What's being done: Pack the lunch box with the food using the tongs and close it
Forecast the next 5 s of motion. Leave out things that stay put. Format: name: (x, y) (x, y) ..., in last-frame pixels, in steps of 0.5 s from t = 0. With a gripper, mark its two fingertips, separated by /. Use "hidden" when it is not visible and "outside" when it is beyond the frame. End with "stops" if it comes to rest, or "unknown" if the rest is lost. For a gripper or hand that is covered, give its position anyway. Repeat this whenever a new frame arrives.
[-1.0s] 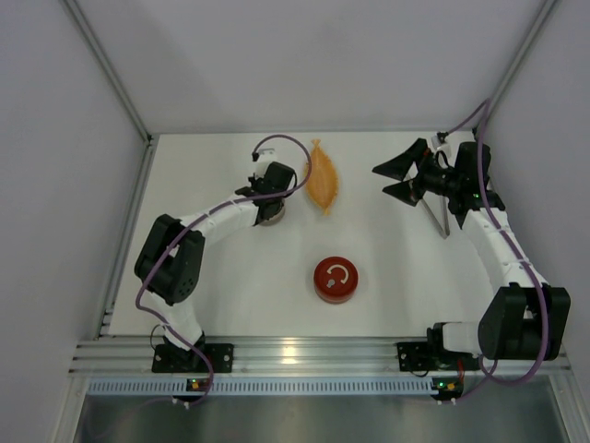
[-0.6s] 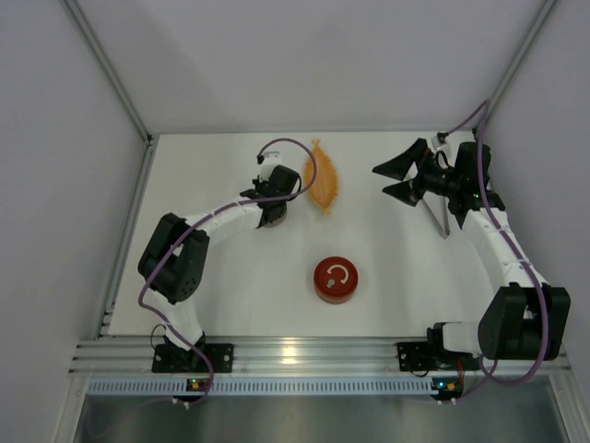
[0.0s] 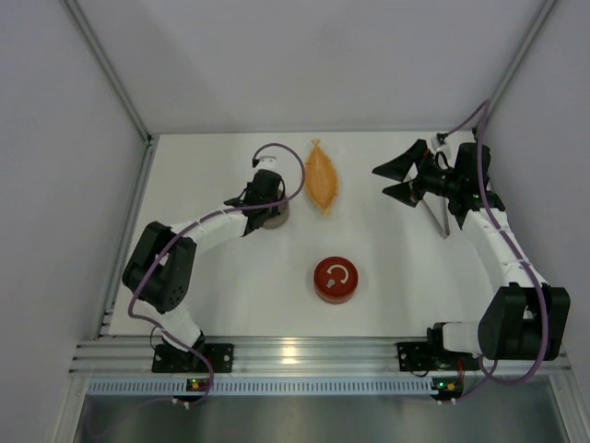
round grey-brown lidded container: (271, 209) (282, 251) (278, 279) (281, 285) stops
robot's left gripper: (269, 205)/(271, 205) (283, 246)/(284, 247) (272, 280)/(272, 282) (276, 278)/(276, 280) (276, 266)/(276, 284) (281, 284)/(279, 298) (283, 259)/(283, 260) (280, 262)/(280, 269) (280, 269)/(278, 286) (273, 271)/(273, 286) (281, 268)/(282, 273)

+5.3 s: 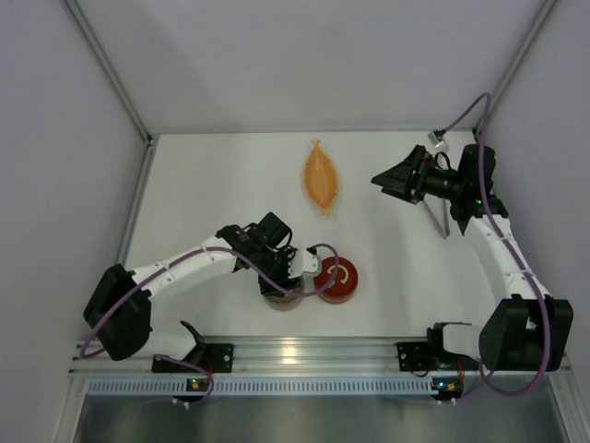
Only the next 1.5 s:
robot's left gripper: (283, 279)/(283, 296) (274, 250)/(281, 278) (222, 197)/(249, 212) (213, 232)/(240, 243)
robot's right gripper: (373, 179)/(382, 188) (373, 184)/(385, 191) (386, 205)/(410, 200) (398, 229)/(426, 221)

